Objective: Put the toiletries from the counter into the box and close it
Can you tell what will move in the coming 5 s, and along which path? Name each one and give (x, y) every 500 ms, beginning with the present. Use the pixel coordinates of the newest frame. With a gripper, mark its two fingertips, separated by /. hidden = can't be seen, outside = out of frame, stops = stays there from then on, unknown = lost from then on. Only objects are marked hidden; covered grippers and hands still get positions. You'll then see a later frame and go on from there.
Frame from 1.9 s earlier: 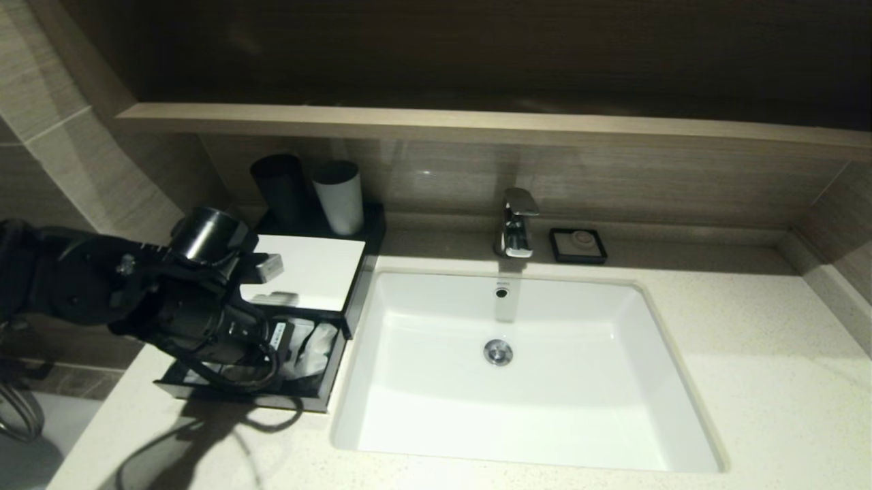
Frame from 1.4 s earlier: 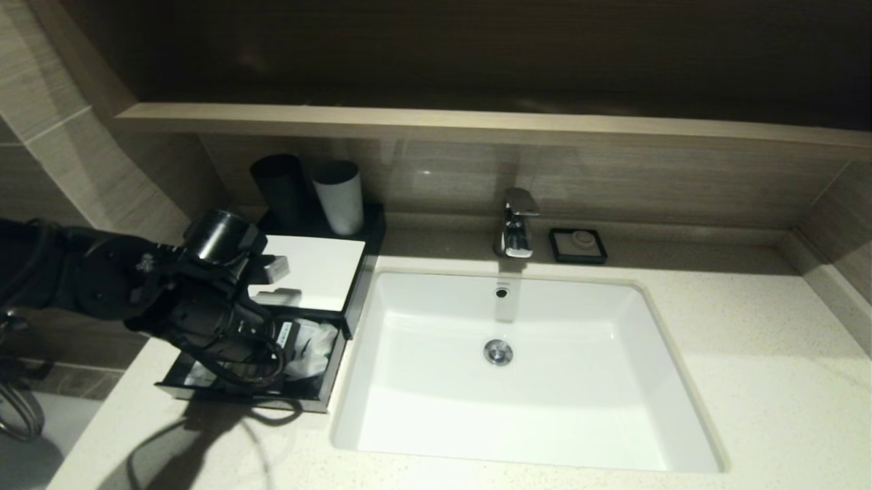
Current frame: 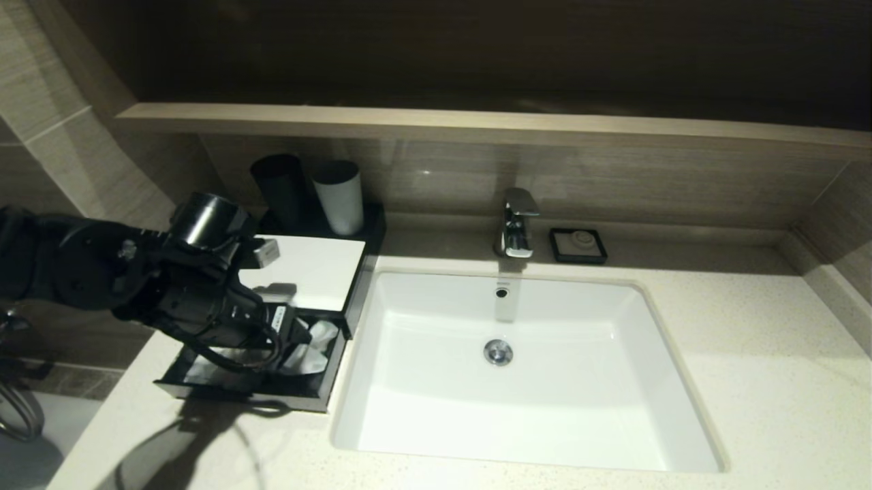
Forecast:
robot's left gripper: (256, 339)/(307, 343) (247, 326)/(309, 330) (236, 319)/(304, 320) (253, 323)/(283, 324) (266, 336)/(268, 336) (270, 338)/(271, 338) (267, 344)/(268, 344) (275, 342)/(276, 342) (281, 339)/(283, 339) (282, 333)/(283, 333) (274, 326)/(276, 326)

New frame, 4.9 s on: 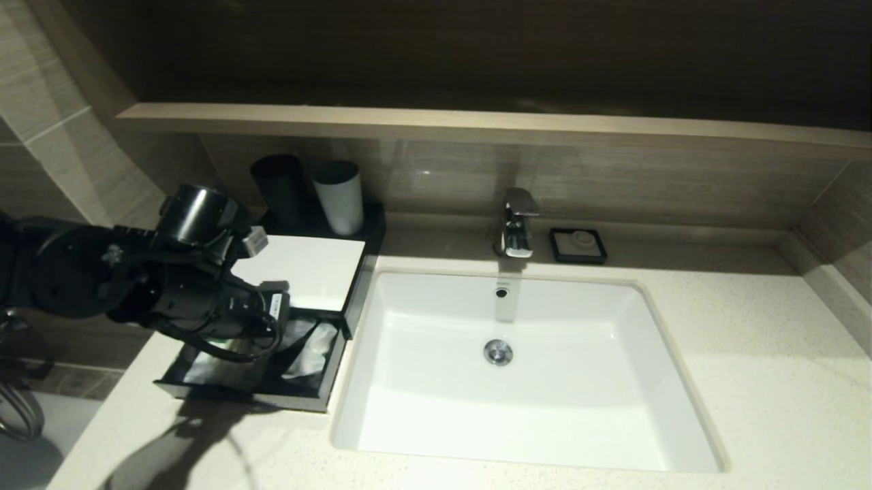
black box drawer: (258, 354) (258, 354) (258, 354) (258, 354) (258, 354) (258, 354) (258, 354) (258, 353) (262, 344) (269, 328) (276, 315)
robot's left gripper: (276, 327)/(277, 327) (249, 337)/(250, 337) (200, 387)/(203, 387) (190, 428)/(193, 427) (201, 441)/(204, 441) (218, 436)/(220, 436) (227, 424)/(229, 423) (236, 413)/(238, 412) (245, 396)/(247, 395) (255, 376)/(257, 376) (262, 360)/(263, 359)

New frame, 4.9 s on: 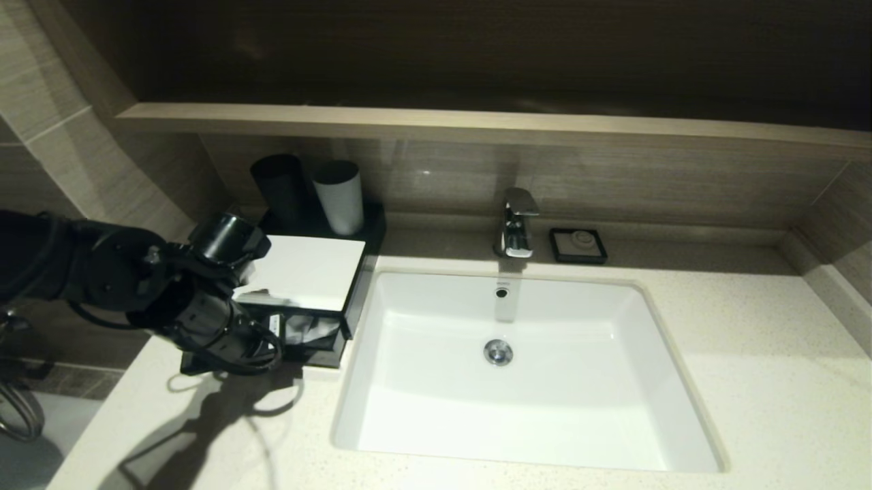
black box drawer: (275, 316) (279, 307) (283, 299) (286, 292) stops
robot's left gripper: (261, 362)/(263, 361) (267, 350)/(269, 350) (272, 340)/(274, 339) (276, 331)/(278, 331) (275, 329)/(276, 329) (261, 340)/(263, 339) (235, 348)/(237, 348) (168, 354)/(170, 354) (123, 338)/(126, 338) (80, 352)/(82, 351) (16, 385)/(19, 385)

